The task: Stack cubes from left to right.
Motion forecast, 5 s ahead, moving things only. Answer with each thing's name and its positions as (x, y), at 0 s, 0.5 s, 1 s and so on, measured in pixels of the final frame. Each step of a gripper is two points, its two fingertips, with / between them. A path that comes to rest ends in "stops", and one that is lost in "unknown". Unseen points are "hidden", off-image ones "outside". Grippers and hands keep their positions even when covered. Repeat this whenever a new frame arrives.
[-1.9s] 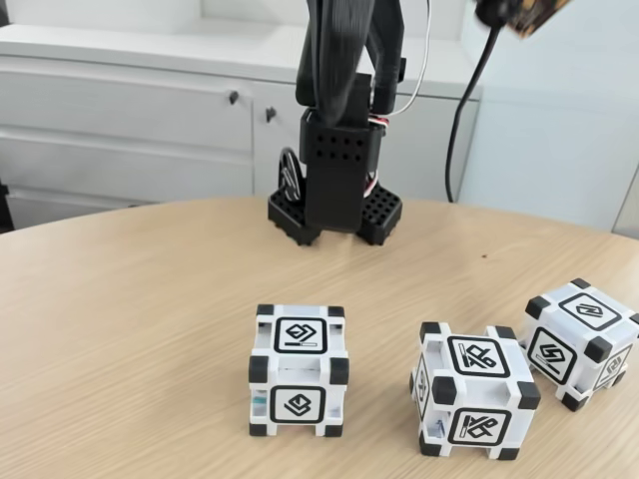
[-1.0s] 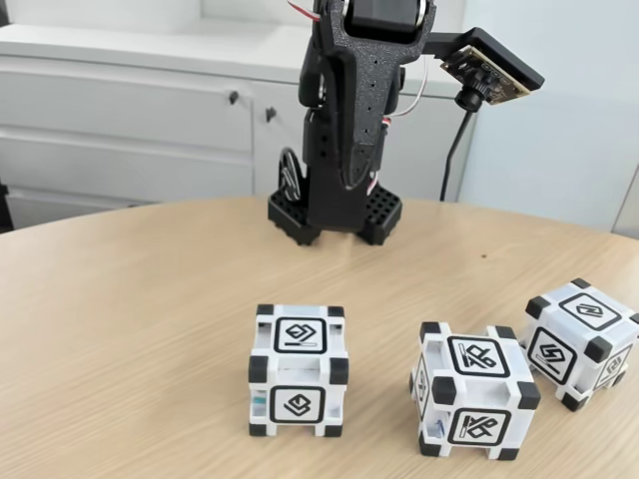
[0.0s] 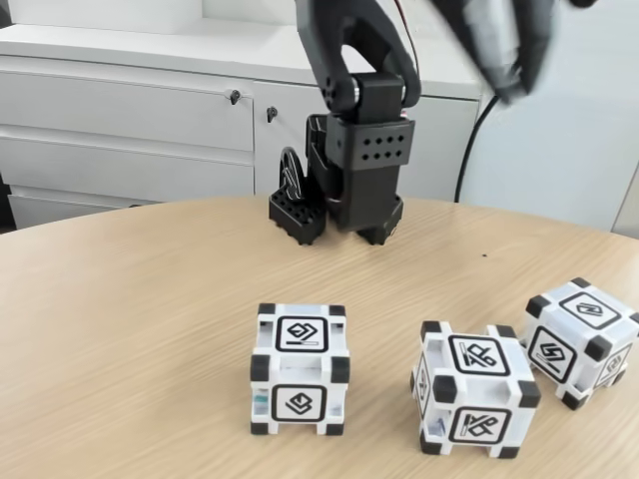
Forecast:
white cube with paperclip symbol: (581, 342) (581, 342) (581, 342) (581, 342) (581, 342) (581, 342) (581, 342) (581, 342) (580, 342) (585, 318) (584, 225)
black robot gripper: (505, 101)/(525, 92) (573, 149)/(604, 149) (545, 225)/(572, 238) (583, 259)/(637, 284) (546, 266)/(637, 309) (517, 273)/(637, 331) (526, 310)/(637, 361) (526, 312)/(627, 367) (525, 313)/(615, 372) (531, 294)/(613, 343) (531, 206)/(612, 212)

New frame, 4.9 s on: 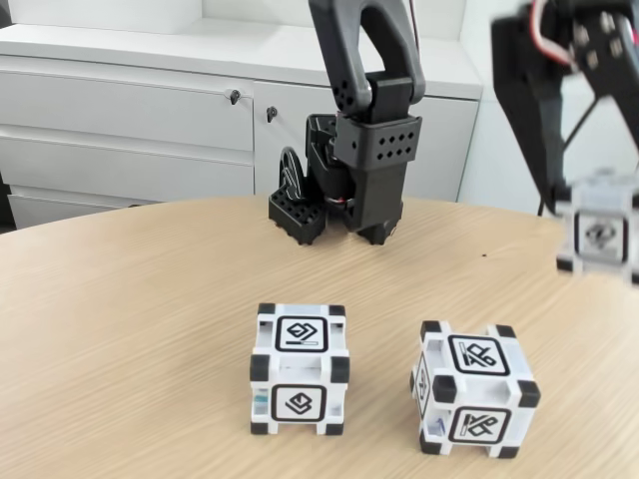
white cube with S-like symbol: (299, 369) (299, 369) (299, 369) (299, 369) (299, 369) (298, 372) (291, 386) (283, 401) stops
white cube with paperclip symbol: (605, 227) (498, 217) (407, 238) (326, 255) (292, 252) (289, 263) (279, 287) (269, 305) (262, 316) (255, 327) (249, 331)
black robot gripper: (555, 213)/(637, 212) (433, 180)/(506, 212) (366, 205)/(389, 240) (304, 224)/(284, 261) (274, 220)/(243, 256) (272, 232)/(239, 270) (263, 252)/(227, 296) (253, 265)/(210, 313) (246, 273)/(198, 329) (239, 281)/(186, 345) (301, 234)/(261, 273)

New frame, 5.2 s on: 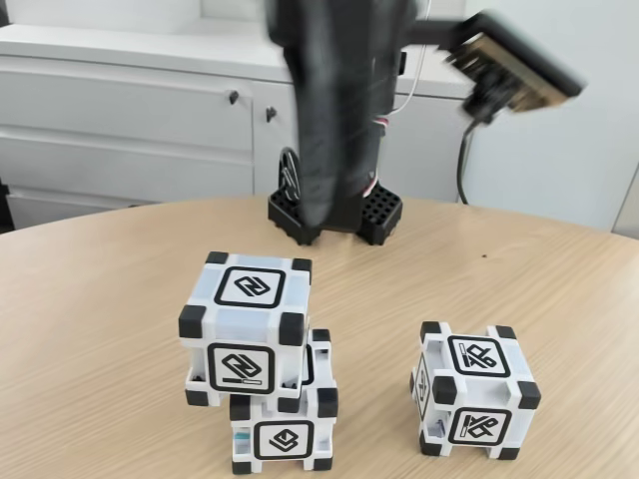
black robot gripper: (343, 200)/(313, 222) (444, 192)/(611, 160) (439, 229)/(631, 201) (393, 270)/(603, 261) (361, 290)/(565, 295) (363, 307)/(555, 319) (369, 332)/(552, 355) (375, 357)/(549, 391) (389, 363)/(586, 388) (456, 383)/(637, 389) (462, 377)/(637, 377)

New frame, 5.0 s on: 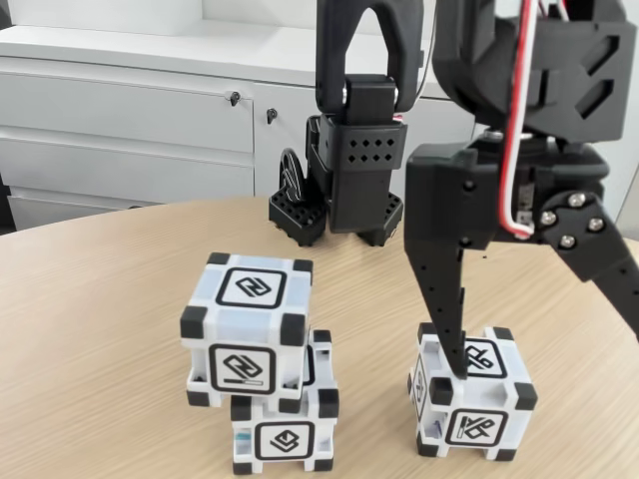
white cube with crossed symbol: (471, 391) (471, 391) (471, 391) (471, 391) (473, 392) (441, 398) (441, 387) (385, 288) (315, 166) (232, 76) (228, 137)
black robot gripper: (462, 377)/(637, 377) (445, 338)/(637, 339) (435, 340)/(637, 346) (416, 338)/(619, 354) (408, 337)/(599, 356) (401, 346)/(506, 379) (402, 333)/(511, 372) (377, 249)/(472, 274) (346, 147)/(421, 154) (298, 72)/(337, 57) (296, 138)/(312, 156)

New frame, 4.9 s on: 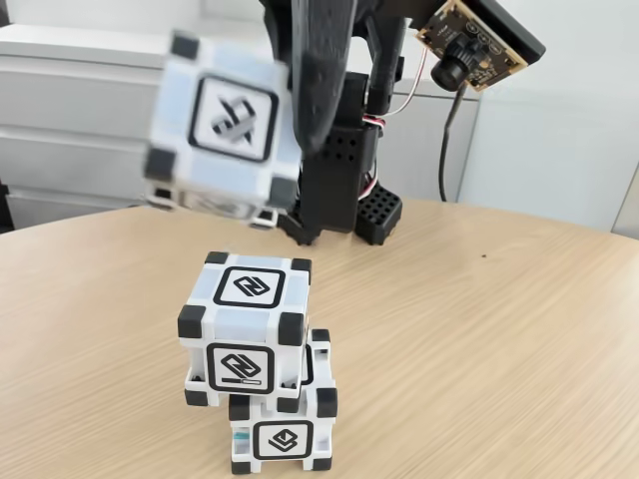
white cube with crossed symbol: (226, 133) (238, 153) (251, 131) (265, 110) (275, 109) (281, 164) (248, 171) (230, 169) (244, 172) (265, 175) (269, 175)
black robot gripper: (296, 135)/(313, 151) (299, 154)/(309, 176) (315, 135)/(330, 149) (332, 116)/(351, 123) (342, 115)/(363, 120) (340, 162)/(356, 183) (311, 169)/(319, 195) (295, 169)/(298, 196) (308, 171)/(313, 198) (328, 174)/(336, 200) (332, 174)/(341, 200)

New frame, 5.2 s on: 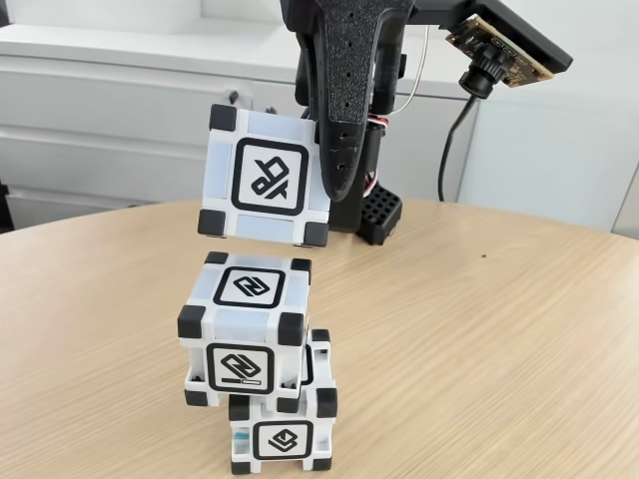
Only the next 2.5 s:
white cube with crossed symbol: (266, 175) (307, 241) stops
black robot gripper: (329, 174)/(337, 200) (329, 176)/(358, 160) (332, 145)/(364, 90) (335, 177)/(355, 147) (338, 210)/(345, 204) (339, 230)/(339, 238)

